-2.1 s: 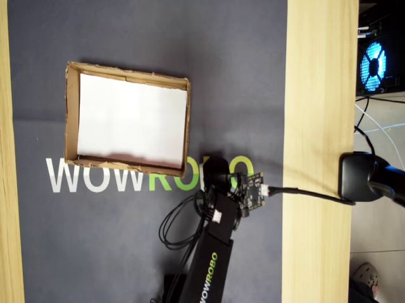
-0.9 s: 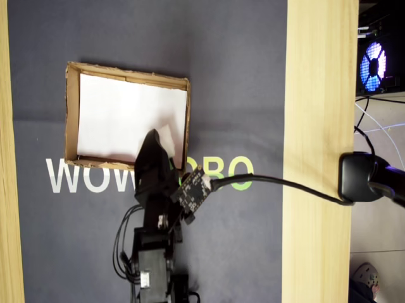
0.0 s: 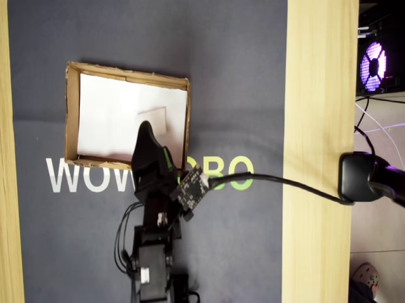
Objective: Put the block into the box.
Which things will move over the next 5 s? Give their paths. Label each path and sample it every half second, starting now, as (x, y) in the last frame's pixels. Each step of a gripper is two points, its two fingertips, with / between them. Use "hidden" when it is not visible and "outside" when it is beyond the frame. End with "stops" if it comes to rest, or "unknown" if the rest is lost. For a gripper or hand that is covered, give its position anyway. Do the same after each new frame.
black robot gripper: (146, 121)/(162, 145) (159, 149)/(177, 159) (168, 176)/(182, 184) (170, 186)/(181, 190) (171, 190)/(180, 192) (172, 193)/(179, 193) stops

